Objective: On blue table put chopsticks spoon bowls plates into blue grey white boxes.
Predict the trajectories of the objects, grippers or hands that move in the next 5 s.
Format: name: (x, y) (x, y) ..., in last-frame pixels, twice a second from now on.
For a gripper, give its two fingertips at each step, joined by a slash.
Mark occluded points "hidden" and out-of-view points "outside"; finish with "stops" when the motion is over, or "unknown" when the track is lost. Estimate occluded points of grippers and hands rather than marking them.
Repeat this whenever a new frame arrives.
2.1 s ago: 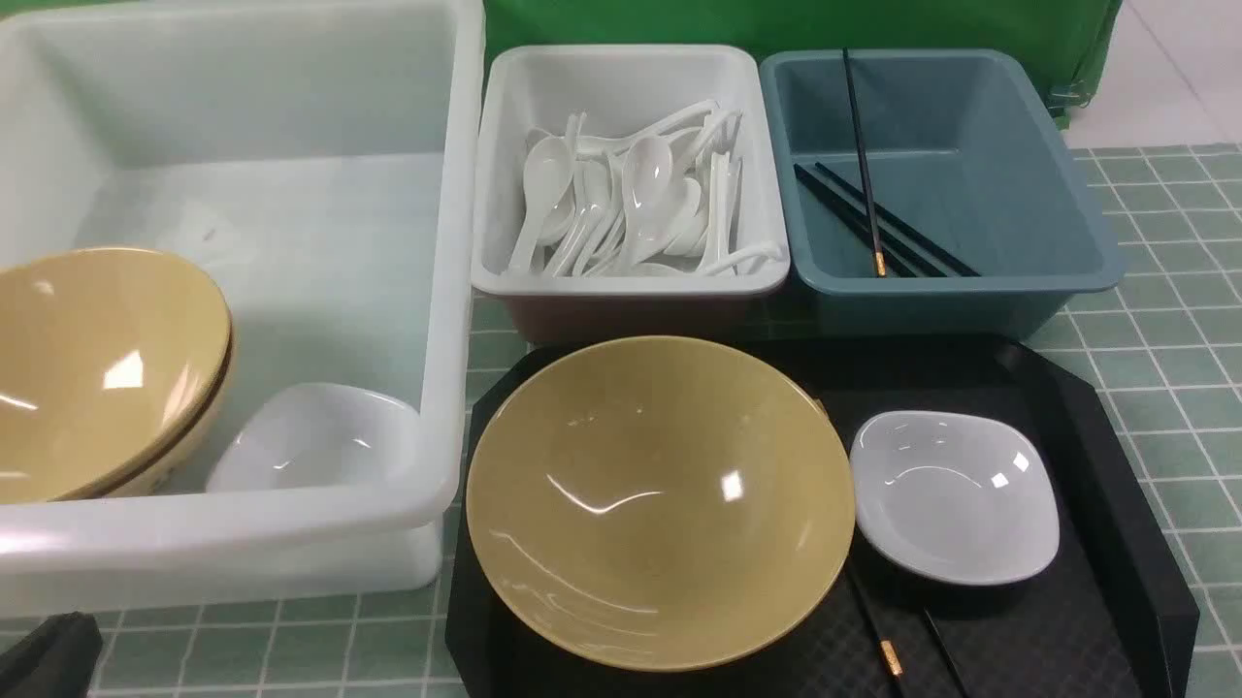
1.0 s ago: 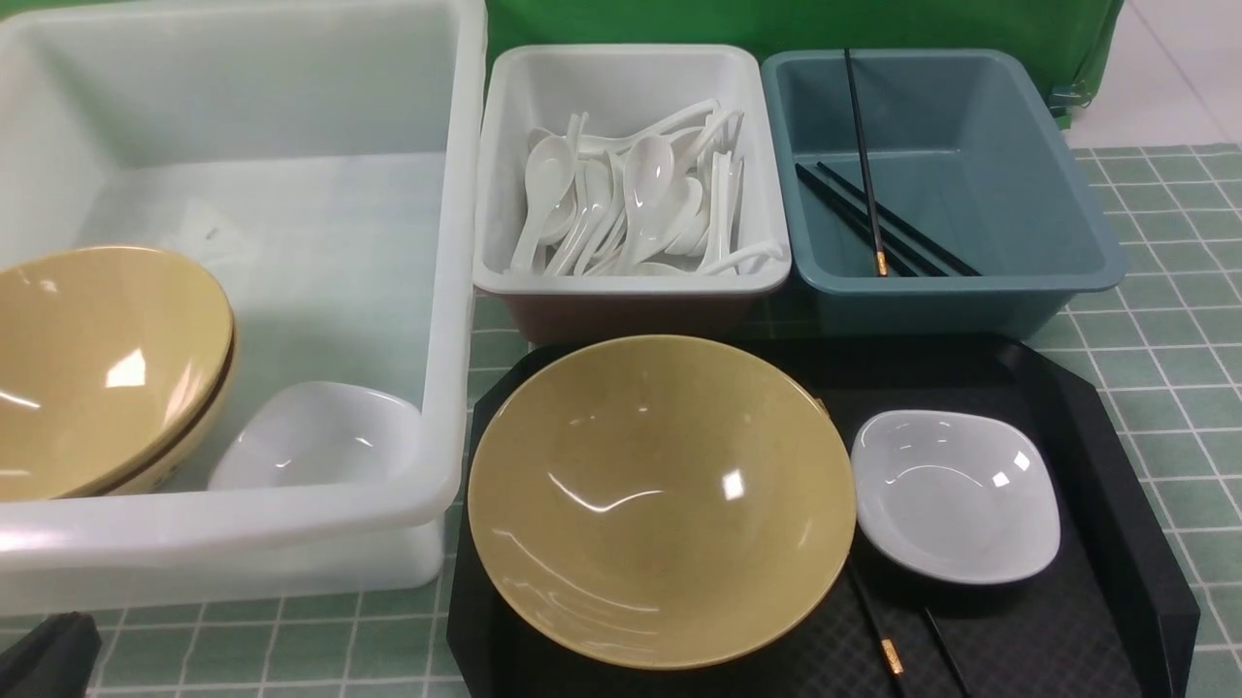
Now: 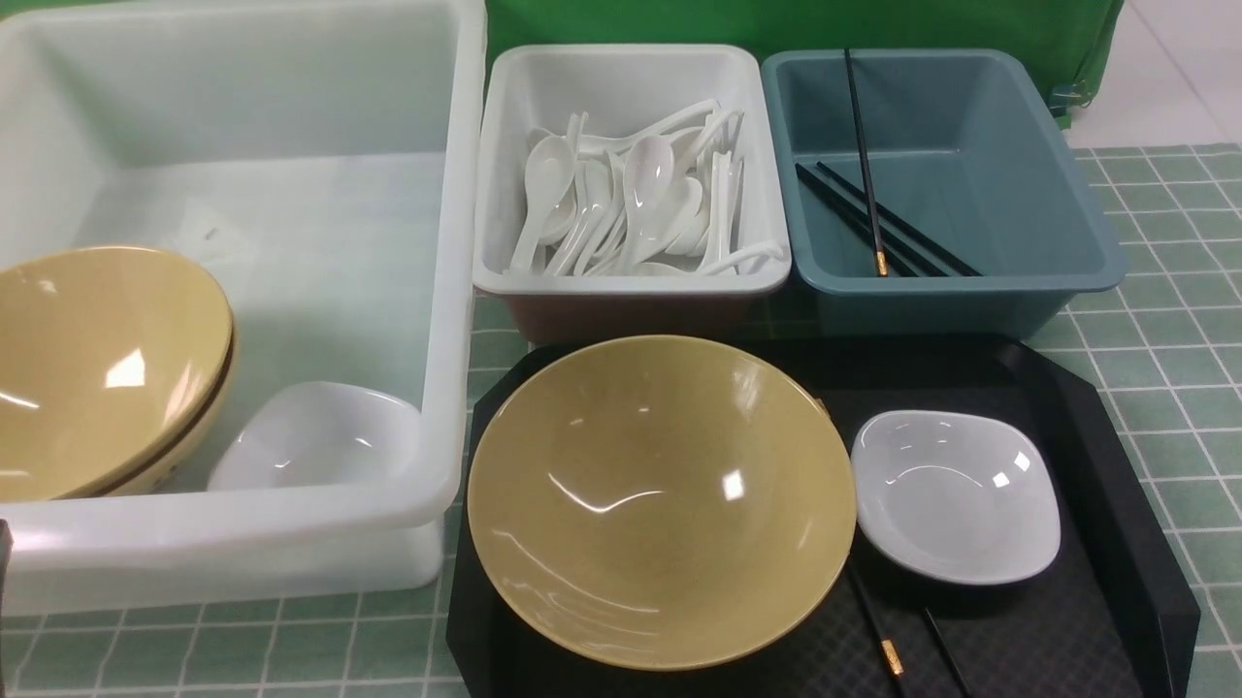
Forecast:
large yellow bowl: (660, 502) (660, 502) (660, 502) (660, 502) (668, 505) (703, 517) (718, 520) (732, 485) (768, 399) (502, 217) (115, 170)
black chopstick with gold band: (852, 572) (852, 572) (852, 572) (852, 572) (857, 572) (882, 573) (891, 570) (888, 569) (881, 565) stops
robot's left gripper: outside outside outside (595, 411)/(596, 411) (728, 519)/(729, 520) (870, 554)/(871, 554) (660, 407)/(680, 423) (592, 379)/(651, 416) (634, 419)/(642, 424) (386, 50)/(387, 50) outside
robot's right gripper: outside outside outside (1185, 570)/(1191, 567) (1180, 577)/(1187, 574) (1178, 571)/(1186, 568) (1177, 570)/(1188, 566) (1176, 568)/(1188, 564) (1176, 568)/(1189, 563) (1174, 569)/(1190, 564) (1158, 573)/(1173, 568)

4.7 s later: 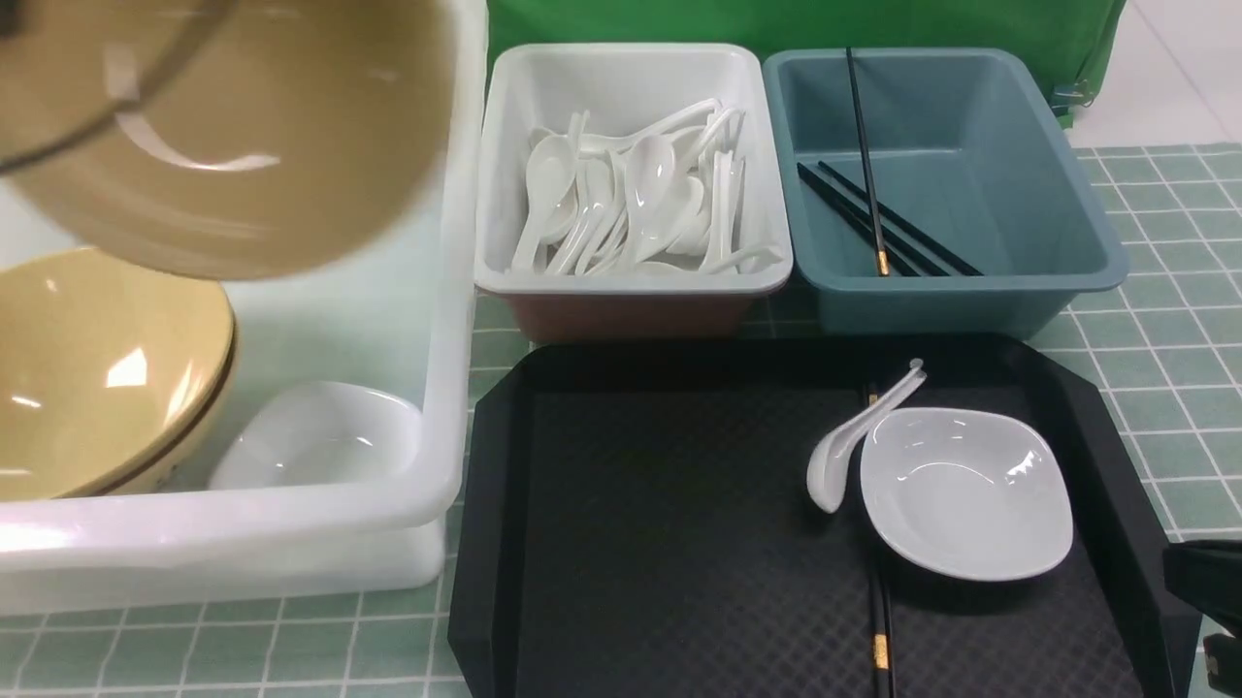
large yellow bowl: (213, 87) (49, 225) (54, 322) (49, 338) (45, 354) stops
small white dish: (966, 493) (966, 493) (966, 493) (966, 493) (966, 493) (894, 415) (774, 285) (277, 403) (316, 409) stops
white soup spoon: (856, 438) (833, 421) stops
black chopstick with gold band: (877, 562) (877, 562) (877, 562) (877, 562) (877, 562) (843, 559) (786, 553) stops
black chopstick with gold band: (881, 539) (881, 539) (881, 539) (881, 539) (881, 539) (871, 537) (854, 533) stops
robot's left gripper: outside outside outside outside (88, 241)/(88, 241) outside outside outside outside (9, 483)/(10, 483) (282, 241)/(282, 241)
robot's right gripper: (1173, 570)/(1188, 565) (1158, 573)/(1172, 568) (1139, 583)/(1155, 576) (1120, 601)/(1154, 591) (1007, 487)/(1080, 481) (987, 510)/(1041, 506) (824, 242)/(833, 239) (340, 353)/(349, 338) (469, 281)/(524, 213) (612, 322)/(635, 300) (853, 565)/(856, 560)

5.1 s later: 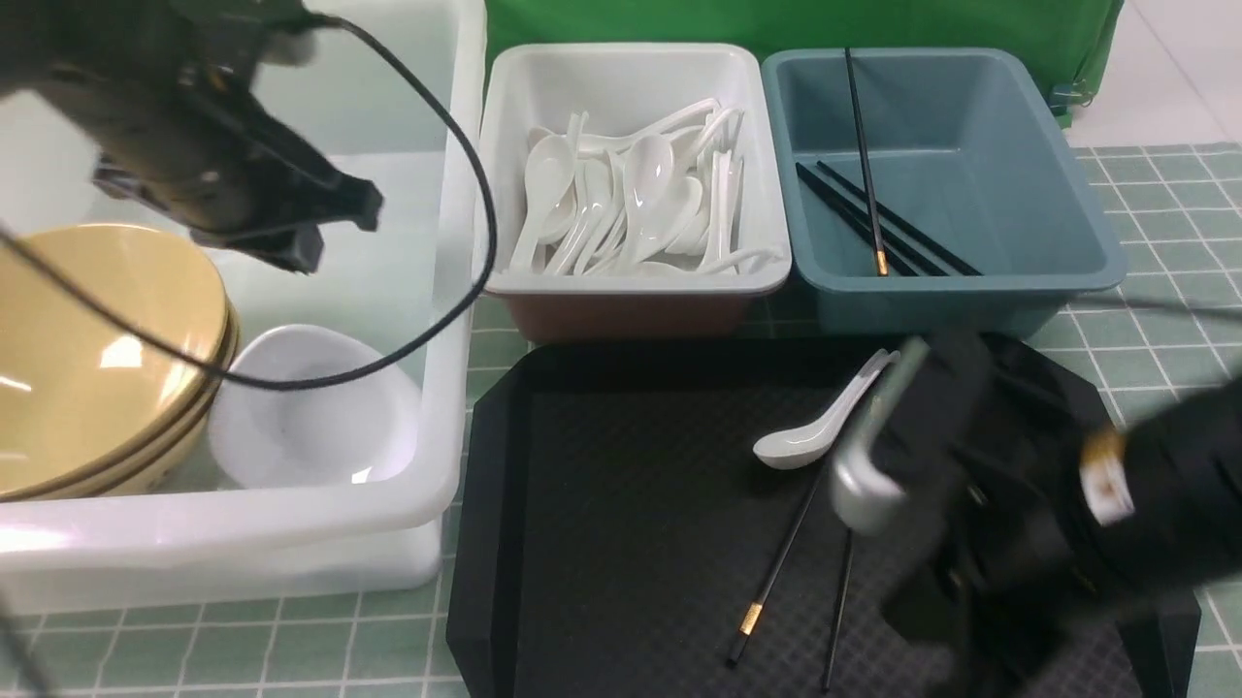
small white dish: (316, 409) (320, 407) (307, 442) stops
white soup spoon: (823, 419) (823, 419) (823, 419) (823, 416) (824, 400) (728, 278) (657, 212) stops
black chopstick with gold band: (782, 553) (782, 553) (782, 553) (783, 553) (785, 553) (821, 554) (844, 554) stops
black chopstick with gold band: (854, 533) (854, 533) (854, 533) (854, 533) (854, 533) (899, 565) (930, 586) stops
robot's left gripper: (307, 252)/(308, 252) (234, 281)/(234, 281) (267, 118)/(267, 118) (169, 490)/(170, 491) (199, 670)/(200, 671) (211, 642)/(212, 642) (211, 626)/(212, 627) (211, 627)/(212, 627) (229, 627)/(230, 628) stops
robot's right gripper: (897, 616)/(900, 610) outside (951, 673)/(956, 667) (792, 540)/(830, 495) (758, 510)/(777, 456) (720, 388)/(727, 375) (547, 90)/(569, 75) (764, 317)/(803, 268) (988, 650)/(985, 577) (904, 648)/(902, 619) (796, 588)/(796, 582)

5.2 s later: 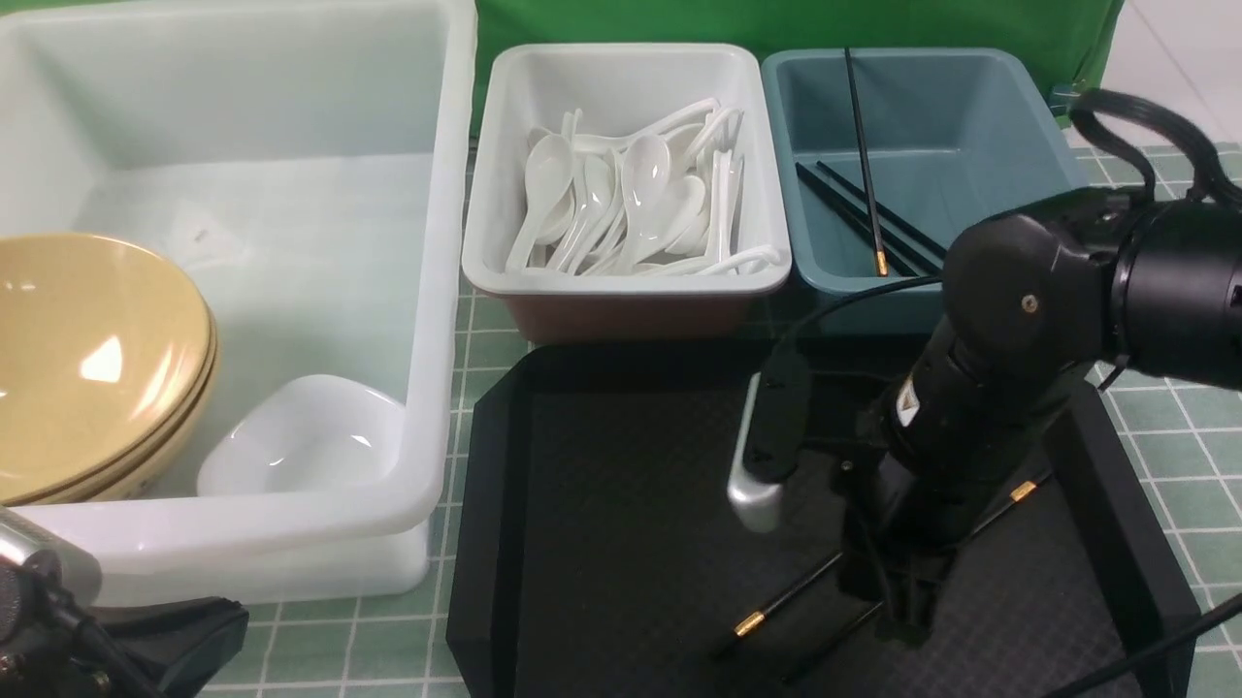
black chopstick with gold band: (844, 554) (835, 543) (779, 471) (784, 472) (788, 473) (788, 473) (758, 393) (873, 185) (881, 190) (866, 218) (866, 219)
black chopstick with gold band: (920, 578) (916, 576) (894, 538) (887, 358) (881, 203) (879, 211) (879, 213) (879, 213) (890, 218) stops
robot's right gripper: (859, 593)/(860, 581) (913, 611)/(913, 556) (860, 589)/(860, 579) (814, 102)/(821, 92) (869, 208)/(910, 192) (774, 487)/(800, 450) (783, 508)/(787, 500) (914, 29)/(929, 22) (1043, 63)/(1069, 51) outside (1208, 644)/(1214, 641)

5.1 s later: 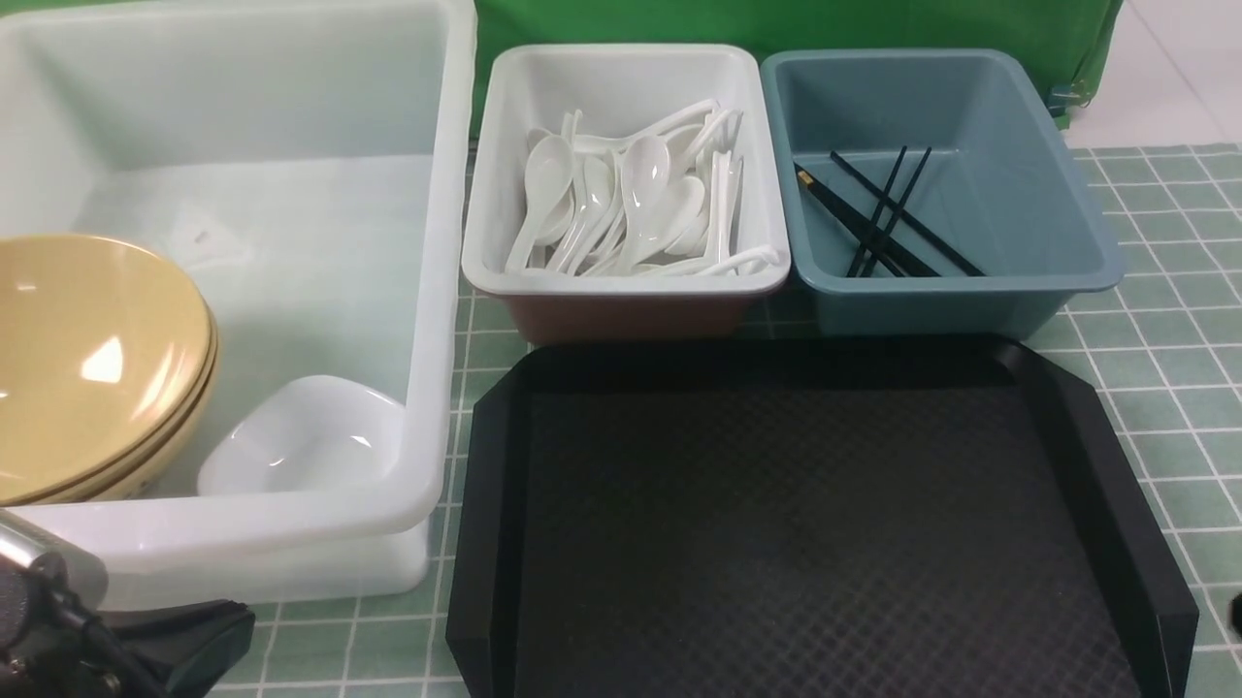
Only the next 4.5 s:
robot's left gripper: (238, 627)/(239, 628) (239, 635)/(240, 635) (239, 635)/(239, 636) (239, 638)/(239, 638) (92, 605)/(93, 605) (119, 629)/(120, 630) stops

